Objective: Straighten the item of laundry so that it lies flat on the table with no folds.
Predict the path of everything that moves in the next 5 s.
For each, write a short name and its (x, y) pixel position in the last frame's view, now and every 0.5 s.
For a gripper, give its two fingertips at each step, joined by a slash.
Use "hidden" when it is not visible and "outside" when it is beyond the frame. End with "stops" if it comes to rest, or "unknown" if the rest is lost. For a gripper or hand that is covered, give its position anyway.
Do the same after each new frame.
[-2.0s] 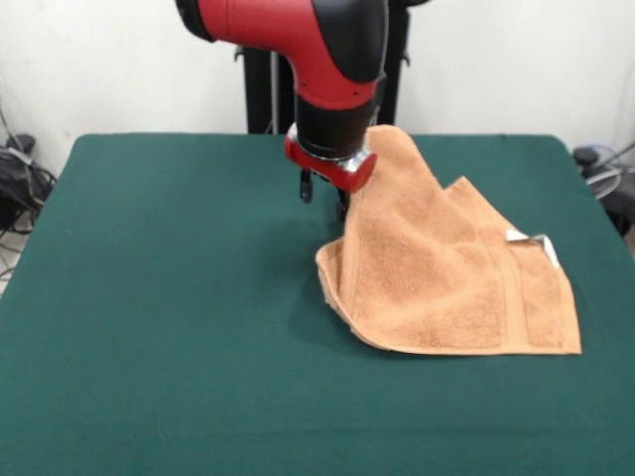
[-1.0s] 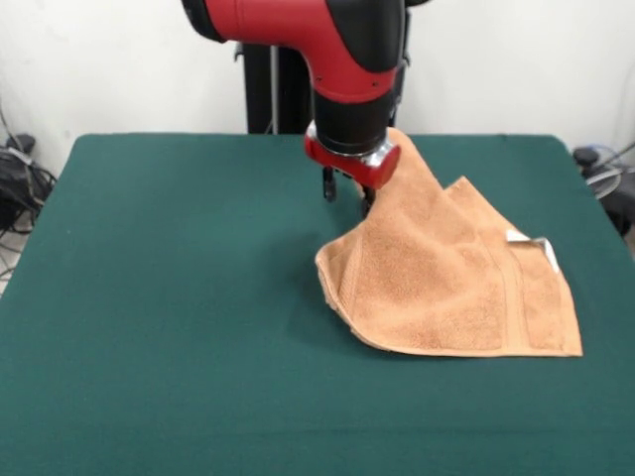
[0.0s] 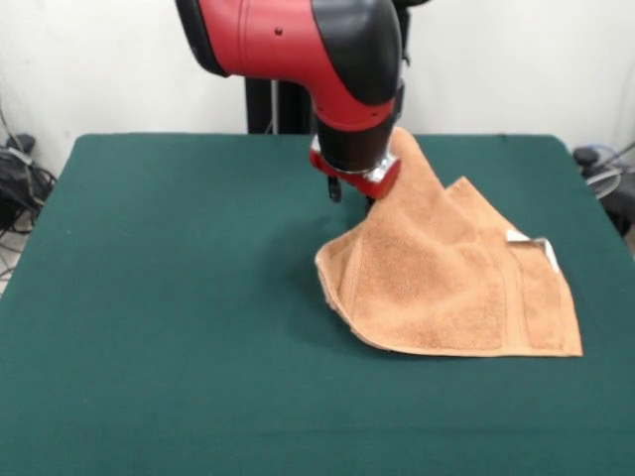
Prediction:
gripper: (368, 216)/(342, 203) (371, 194)/(343, 181) (366, 128)/(337, 113) (342, 131)/(314, 115) (339, 148)/(312, 133) (337, 161)/(311, 146) (317, 223)/(288, 208) (320, 270)/(291, 257) (320, 270)/(291, 258) (317, 254)/(287, 241) (310, 213)/(281, 199)

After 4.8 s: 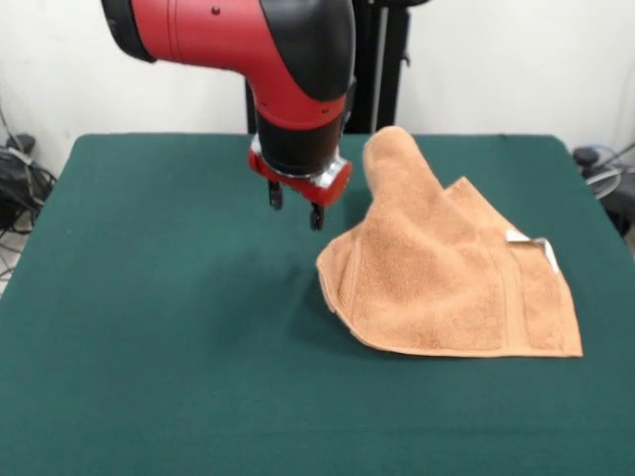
orange towel: (440, 266) (440, 266) (440, 266) (440, 266) (440, 266) (440, 266) (440, 266) (436, 265) (405, 267) (365, 270) (355, 271)
gripper: (312, 228)/(283, 214) (310, 209)/(280, 194) (332, 228)/(300, 213) (350, 238)/(318, 223) (342, 251)/(313, 237) (339, 254)/(323, 247) (336, 250)/(336, 250) (331, 249)/(331, 249) (280, 244)/(280, 244) (222, 225)/(222, 225) (237, 228)/(237, 228)

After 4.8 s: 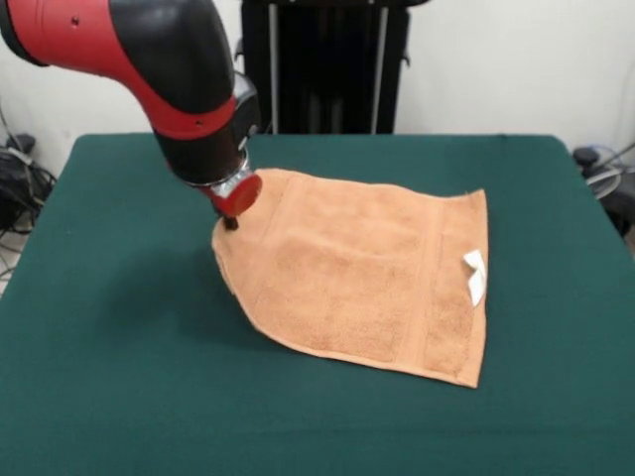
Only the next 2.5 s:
orange towel: (358, 271) (350, 272) stops
gripper: (228, 225)/(228, 225) (254, 237)/(235, 225) (258, 239)/(233, 223) (267, 222)/(239, 206) (286, 176)/(256, 160) (307, 161)/(276, 146)

